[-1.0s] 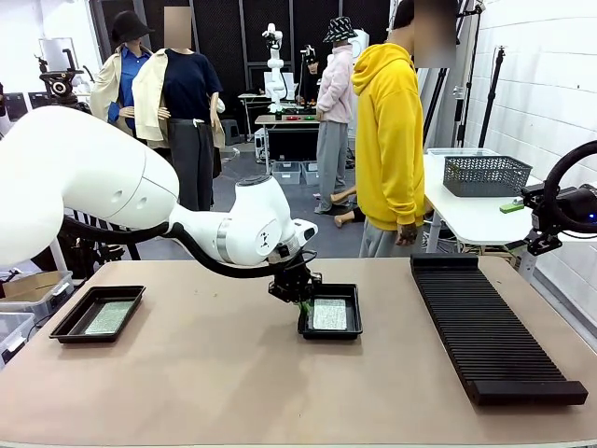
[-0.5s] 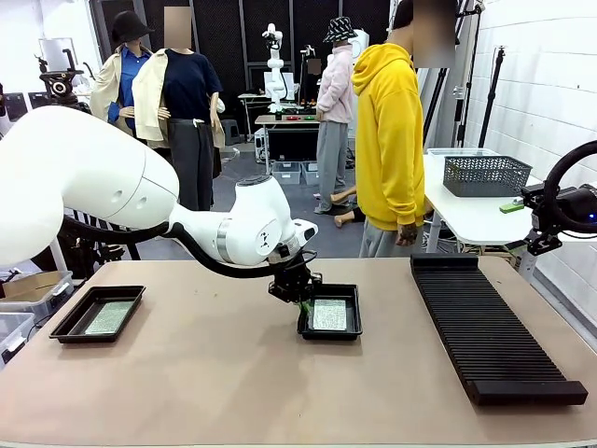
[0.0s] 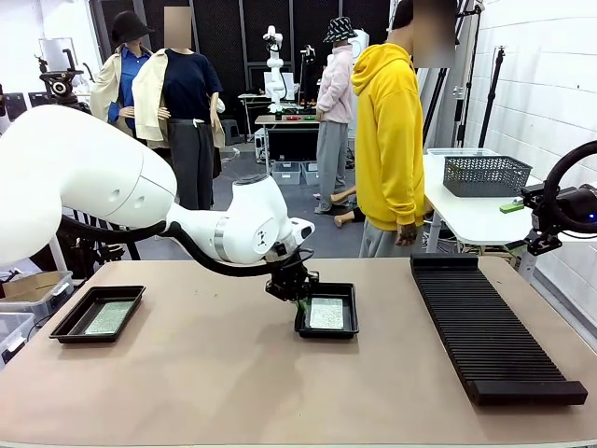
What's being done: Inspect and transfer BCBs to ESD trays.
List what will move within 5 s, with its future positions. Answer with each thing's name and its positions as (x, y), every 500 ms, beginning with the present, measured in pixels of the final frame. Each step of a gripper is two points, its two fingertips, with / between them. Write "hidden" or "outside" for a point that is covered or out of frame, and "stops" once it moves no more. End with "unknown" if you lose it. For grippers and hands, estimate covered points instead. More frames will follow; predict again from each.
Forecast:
black tray with circuit board: (326, 310) (302, 310) (272, 309) (241, 309) (213, 309) (189, 310) (181, 310) (175, 312) stops
robot's left gripper: (306, 309)/(305, 309) (280, 306)/(279, 306) (251, 309)/(250, 309) (220, 306)/(219, 306) (195, 306)/(193, 306) (168, 308)/(167, 308) (159, 309)/(158, 309) (156, 309)/(152, 309) (162, 302)/(142, 304) (166, 290)/(131, 295) (167, 290)/(131, 295)

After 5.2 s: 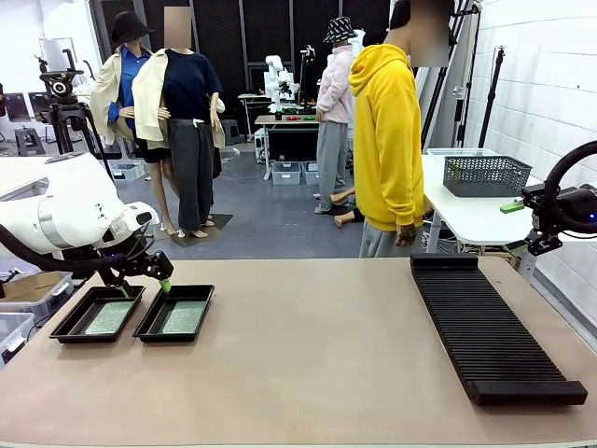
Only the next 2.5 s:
robot's left gripper: (167, 290)/(131, 295) (167, 290)/(131, 295) (167, 290)/(132, 295) (140, 254)/(111, 269) (93, 209)/(80, 240) (61, 194)/(70, 230)

